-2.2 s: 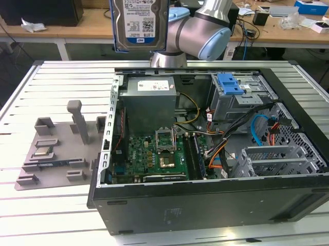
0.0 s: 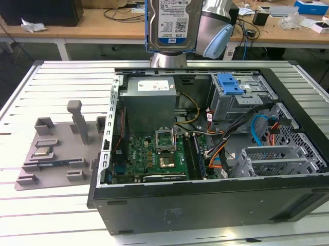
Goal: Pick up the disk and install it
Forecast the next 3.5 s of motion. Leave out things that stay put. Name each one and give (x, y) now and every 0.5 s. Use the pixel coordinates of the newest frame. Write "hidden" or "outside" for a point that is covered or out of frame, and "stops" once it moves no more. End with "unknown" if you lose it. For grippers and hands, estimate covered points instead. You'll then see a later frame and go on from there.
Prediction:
hard drive in blue caddy: (173, 22) (181, 22) (190, 22) (198, 22) (206, 22) (214, 22) (221, 22) (226, 22)

